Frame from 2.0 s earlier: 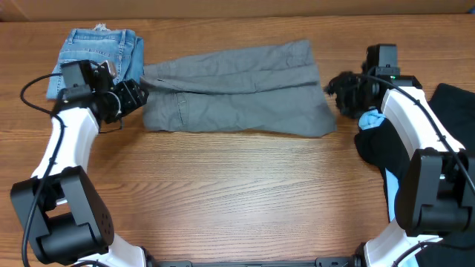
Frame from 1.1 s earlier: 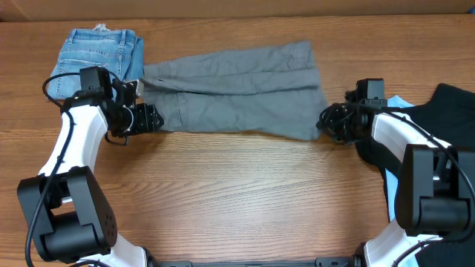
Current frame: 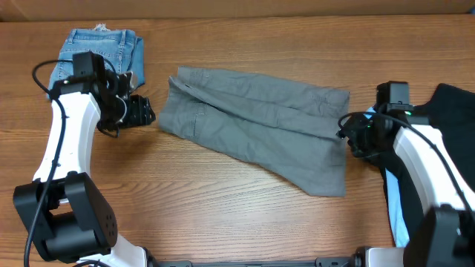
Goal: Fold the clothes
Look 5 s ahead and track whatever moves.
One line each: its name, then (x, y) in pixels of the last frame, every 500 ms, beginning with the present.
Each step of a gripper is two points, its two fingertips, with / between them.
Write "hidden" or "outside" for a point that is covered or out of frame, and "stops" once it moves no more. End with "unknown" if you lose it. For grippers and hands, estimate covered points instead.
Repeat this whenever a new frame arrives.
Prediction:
grey shorts: (263, 122) (263, 122) (266, 119) (271, 116) stops
robot's left gripper: (133, 120)/(154, 116) (131, 113)/(151, 109) (147, 100)/(160, 99) (158, 98)/(171, 98) (177, 89)/(185, 88) (182, 100)/(188, 100) (183, 107)/(187, 107) (184, 109)/(187, 108) (179, 109)/(189, 109) (162, 120)/(177, 119) (172, 131)/(186, 129)
robot's right gripper: (336, 136)/(350, 150) (330, 127)/(335, 132) (339, 108)/(339, 108) (343, 94)/(343, 95) (343, 84)/(347, 93) (343, 82)/(345, 83) (326, 118)/(326, 118) (303, 87)/(303, 87) (319, 92)/(320, 93) (330, 125)/(333, 127) (331, 134)/(333, 136)

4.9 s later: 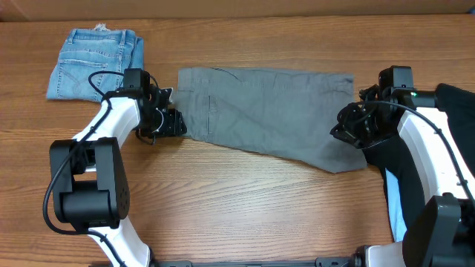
grey shorts: (272, 116) (272, 116) (258, 121) (238, 129) (235, 130) (231, 132) (230, 132) (230, 132) (230, 132) (237, 129) (247, 124)
robot's left gripper: (172, 131)/(186, 130) (175, 127)/(183, 126) (162, 148)/(163, 148) (145, 144)/(145, 144) (135, 147)/(135, 147) (121, 150)/(131, 147) (150, 113)/(159, 112) (164, 123)/(174, 123) (164, 125)/(175, 125) (162, 125)/(173, 125) (166, 144)/(176, 144)
robot's right gripper: (331, 134)/(333, 136) (331, 136)/(333, 138) (333, 140)/(336, 142) (310, 171)/(319, 178) (322, 182)/(322, 182) (320, 182)/(324, 185) (316, 111)/(329, 119) (310, 96)/(321, 104) (306, 98)/(316, 104) (305, 99)/(305, 100) (319, 89)/(319, 89)

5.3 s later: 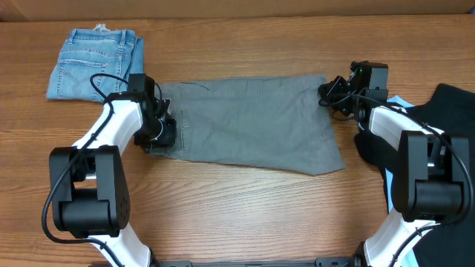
grey shorts: (249, 124) (249, 122) (247, 122) (246, 123) (246, 125) (250, 129) (250, 129) (250, 130) (249, 131) (248, 132) (246, 134)
robot's left gripper: (166, 144)/(172, 144) (165, 145)/(171, 144) (160, 135)/(166, 135) (193, 100)/(194, 100) (183, 109)/(184, 109) (177, 87)/(181, 87) (217, 128)/(220, 129) (202, 159)/(204, 159) (198, 156)/(200, 157) (209, 116)/(212, 117) (199, 155)/(200, 155)
robot's right gripper: (321, 89)/(321, 89) (324, 76)/(332, 83) (331, 99)/(335, 102) (307, 147)/(308, 147) (317, 160)/(318, 160) (316, 145)/(318, 146) (297, 118)/(299, 119) (290, 115)/(291, 116) (317, 103)/(319, 105) (269, 130)/(271, 132) (271, 171)/(272, 172)

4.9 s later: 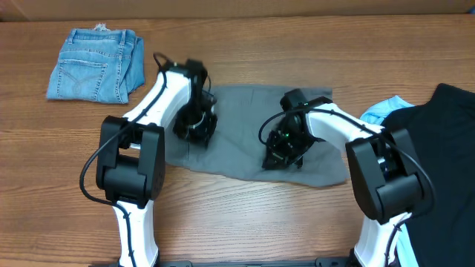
grey shorts: (248, 133) (240, 135) (232, 136) (232, 137) (233, 138) (236, 138) (238, 139) (239, 139) (243, 140) (226, 147) (212, 151)
robot's left gripper: (203, 148)/(204, 148) (182, 155)/(183, 155) (185, 113)/(190, 113) (212, 133)/(213, 133) (184, 149)/(186, 149) (144, 124)/(159, 120) (128, 139)/(148, 130) (139, 139)/(158, 132) (159, 139)/(164, 137) (148, 146)/(149, 146) (127, 105)/(128, 105)
robot's right gripper: (265, 169)/(267, 170) (309, 166)/(310, 167) (298, 138)/(301, 140) (251, 130)/(256, 132) (292, 150)/(294, 152) (298, 135)/(302, 138) (259, 138)/(265, 140) (257, 149)/(262, 152) (257, 149)/(262, 151) (261, 153)/(262, 154) (277, 136)/(278, 137)

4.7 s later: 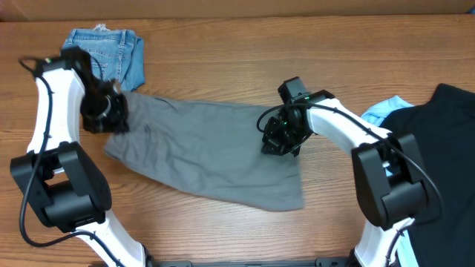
grey shorts: (212, 151) (212, 151) (226, 157) (234, 162) (242, 168) (240, 174) (240, 174) (244, 174) stops
robot's left gripper: (127, 128)/(127, 128) (160, 102)/(160, 102) (227, 128)/(227, 128) (246, 144)/(248, 144) (254, 151)/(254, 151) (247, 149)/(247, 149) (245, 148)/(245, 148) (260, 159)/(269, 161) (255, 153)/(269, 156) (233, 147)/(235, 147) (212, 164)/(214, 164)
robot's right gripper: (262, 151)/(264, 152) (300, 132)/(301, 133) (331, 128)/(333, 130) (333, 128)/(335, 130) (329, 127)/(331, 130) (285, 128)/(287, 129) (278, 140)/(279, 142) (277, 140)/(279, 141) (291, 137)/(294, 140) (301, 131)/(307, 134) (277, 199)/(284, 201)

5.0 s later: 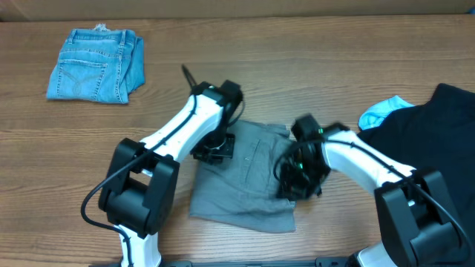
grey shorts: (245, 175) (247, 178) (247, 179) (247, 179) (247, 179) (247, 179) (247, 179) (248, 178) (251, 176) (253, 173) (255, 172)
robot's left gripper: (212, 164)/(214, 164) (205, 172)/(207, 172) (214, 130)/(220, 131) (214, 138)/(220, 139) (200, 135)/(206, 136) (206, 117)/(218, 120) (206, 116)/(220, 120) (205, 116)/(220, 120) (202, 113)/(221, 119) (208, 114)/(215, 116) (207, 114)/(216, 117)
robot's right gripper: (277, 199)/(284, 201) (291, 213)/(294, 215) (282, 157)/(290, 159) (300, 165)/(305, 167) (303, 163)/(308, 165) (292, 176)/(298, 178) (278, 216)/(288, 219) (286, 195)/(295, 202) (309, 149)/(318, 154) (291, 192)/(293, 193) (311, 180)/(312, 180)

